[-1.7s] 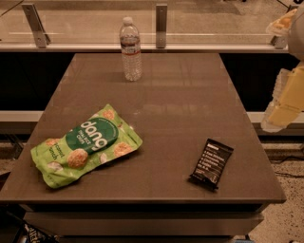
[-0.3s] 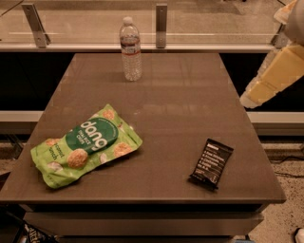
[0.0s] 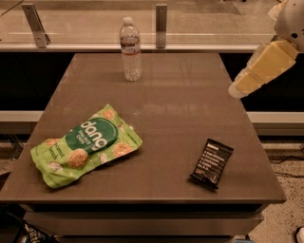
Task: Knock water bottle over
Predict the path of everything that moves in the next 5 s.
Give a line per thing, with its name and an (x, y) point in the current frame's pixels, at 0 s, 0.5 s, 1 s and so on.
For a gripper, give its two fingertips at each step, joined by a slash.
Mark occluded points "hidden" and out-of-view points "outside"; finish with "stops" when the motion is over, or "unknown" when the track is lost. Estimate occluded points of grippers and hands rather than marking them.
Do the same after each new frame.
robot gripper with yellow fingers: (234, 93)/(236, 87) (221, 77)/(223, 72) (212, 69)/(214, 63) (205, 64)/(208, 59) (194, 67)/(198, 61) (180, 73)/(184, 66) (166, 76)/(171, 69) (154, 77)/(160, 68) (146, 74)/(152, 66) (140, 70)/(146, 62) (133, 68)/(139, 60)

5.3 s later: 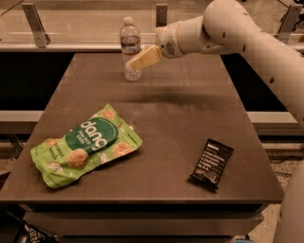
clear plastic water bottle: (131, 50) (131, 50) (131, 50) (130, 50) (129, 50) (128, 50) (126, 50) (128, 50) (133, 48) (138, 47) (145, 46)
robot gripper with yellow fingers: (129, 66)/(135, 58) (125, 65)/(132, 57) (121, 64)/(128, 56) (119, 61)/(126, 53) (119, 56)/(124, 50) (119, 54)/(124, 49) (120, 52)/(123, 48) (122, 52)/(125, 47) (126, 50)/(129, 45) (130, 48)/(133, 43) (136, 48)/(139, 43)

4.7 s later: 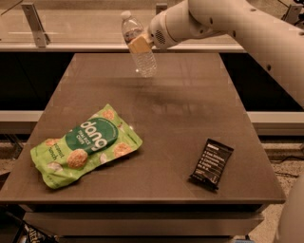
clear plastic water bottle: (140, 46) (147, 46) (154, 47) (160, 48) (162, 55) (162, 62) (162, 68) (161, 73) (159, 76) (158, 78) (158, 79)
robot gripper with yellow fingers: (132, 48)/(135, 43) (138, 48)/(141, 43) (143, 49)/(147, 43) (148, 50)/(152, 43) (149, 56)/(155, 50) (149, 64)/(155, 58) (149, 70)/(156, 62) (149, 75)/(156, 68) (147, 80)/(154, 71) (147, 83)/(154, 74) (147, 84)/(153, 75)

